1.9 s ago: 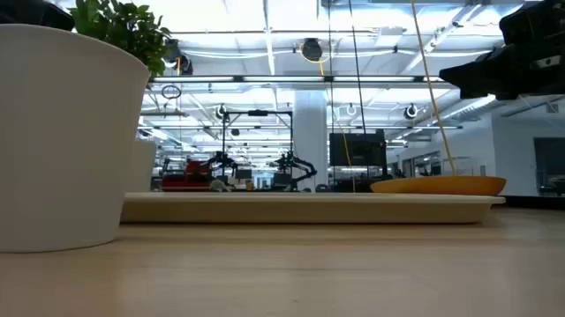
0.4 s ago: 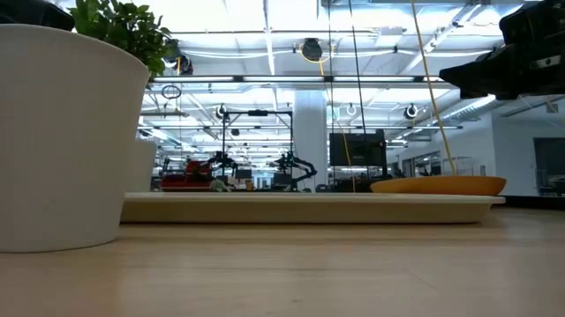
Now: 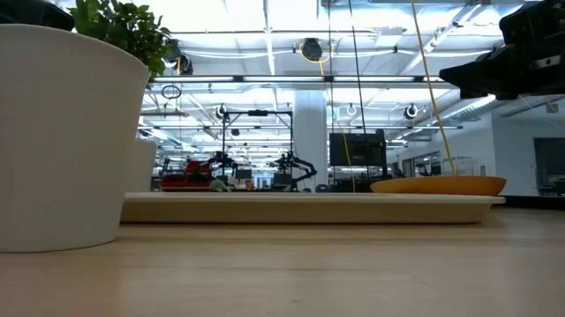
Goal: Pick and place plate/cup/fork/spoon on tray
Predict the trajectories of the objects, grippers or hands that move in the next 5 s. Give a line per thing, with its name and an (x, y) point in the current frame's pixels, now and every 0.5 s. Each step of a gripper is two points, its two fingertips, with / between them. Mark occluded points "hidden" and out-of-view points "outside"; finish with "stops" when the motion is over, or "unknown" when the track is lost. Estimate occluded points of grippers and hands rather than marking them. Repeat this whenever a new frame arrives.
robot's left gripper: (124, 71)/(122, 70) (124, 71)/(122, 70) (126, 60)/(123, 58) (126, 59)/(124, 58) outside outside outside outside outside outside outside
robot's right gripper: (444, 83)/(444, 83) (444, 83)/(444, 83) (444, 83)/(444, 83) (444, 82)/(444, 82) (444, 82)/(444, 82) (443, 76)/(443, 76) (440, 37)/(440, 37) (435, 46)/(435, 46) (436, 20)/(436, 20) outside outside

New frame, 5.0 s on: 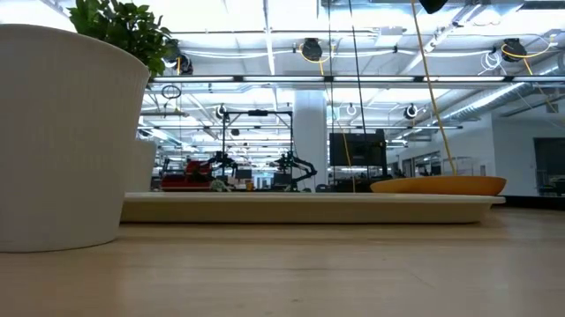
white cup: (42, 137) (42, 137) (42, 137) (41, 106) (152, 21) (185, 46) (206, 82) (209, 112) (203, 132) (195, 151) (189, 166)
robot's left gripper: outside (36, 24)/outside (23, 78)/outside outside outside (176, 17)/(174, 18) (204, 60)/(204, 60) (211, 93)/(211, 94) (203, 106)/(202, 107) (200, 134)/(200, 135) (194, 147)/(194, 148)

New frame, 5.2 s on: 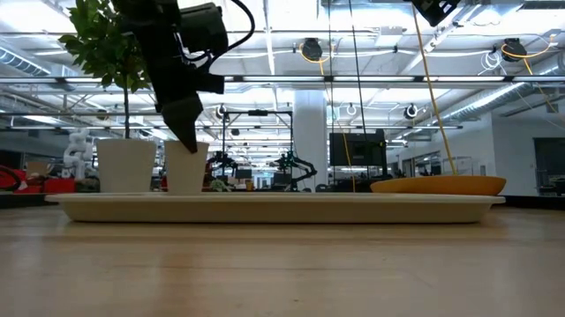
orange plate: (439, 189) (439, 189) (439, 189) (439, 189) (439, 189) (439, 189) (441, 189) (444, 188) (447, 188) (456, 188) (464, 189)
robot's left gripper: (194, 150)/(195, 151) (197, 150)/(198, 152) (199, 134)/(203, 138) (212, 76)/(215, 74) (220, 47)/(219, 43) (221, 46)/(220, 41) (223, 43)/(223, 38) stops
robot's right gripper: outside outside outside (400, 55)/(400, 55) (410, 123)/(410, 123) (426, 157)/(432, 153) (438, 174)/(447, 167) (443, 178)/(448, 172) (447, 178)/(447, 177) (445, 173)/(445, 172) (444, 173)/(444, 173)

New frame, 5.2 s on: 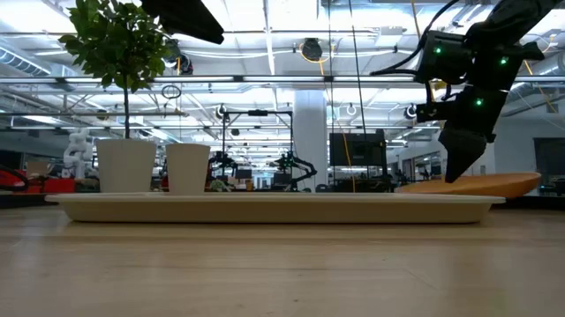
orange plate: (468, 189) (467, 190) (465, 191) (454, 181) (418, 144) (372, 107) (322, 102) (286, 121) (275, 149) (267, 169) (262, 183)
robot's left gripper: (223, 40)/(222, 34) (223, 40)/(222, 34) (225, 37)/(224, 31) (226, 35)/(225, 29) (226, 35)/(225, 28) (225, 30)/(223, 23) (231, 21)/(230, 12) (230, 19)/(229, 10) (234, 13)/(232, 5) (238, 4)/outside (240, 0)/outside
robot's right gripper: (446, 175)/(447, 174) (450, 179)/(452, 176) (450, 186)/(450, 185) (435, 169)/(435, 169) (402, 124)/(402, 124) (370, 71)/(370, 71) (333, 64)/(333, 64) (302, 100)/(302, 100) (292, 135)/(292, 135) (290, 144)/(290, 144) (283, 172)/(283, 172)

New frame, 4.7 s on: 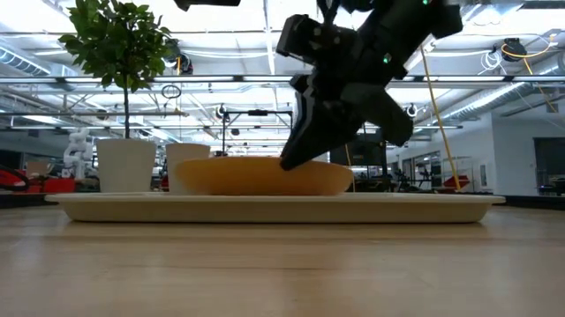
orange plate: (264, 178) (261, 186) (261, 196) stops
robot's left gripper: (240, 0)/outside (240, 0)/outside outside outside outside outside (183, 6)/outside (186, 1)/outside stops
robot's right gripper: (286, 161)/(286, 161) (282, 171)/(282, 170) (282, 160)/(280, 156) (315, 63)/(321, 72) (486, 37)/(496, 60) outside outside outside outside outside outside

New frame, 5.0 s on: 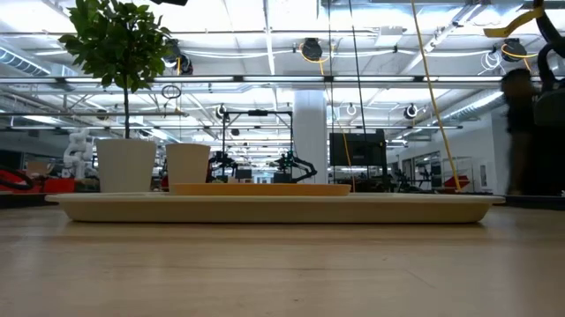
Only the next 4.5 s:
pale plastic fork: hidden hidden (543, 141) (491, 126) (432, 136) (373, 146) (371, 165) (364, 176) hidden hidden
robot's left gripper: (186, 0)/outside (186, 1)/outside (186, 1)/outside (152, 23)/(132, 7) (95, 30)/(62, 11) (79, 40)/(48, 20) (27, 60)/outside outside outside outside
robot's right gripper: outside outside outside (467, 125)/(468, 125) (384, 130)/(384, 130) (364, 143)/(364, 143) (360, 164)/(360, 164) (358, 174)/(358, 174) (360, 191)/(360, 191) (360, 206)/(360, 206)

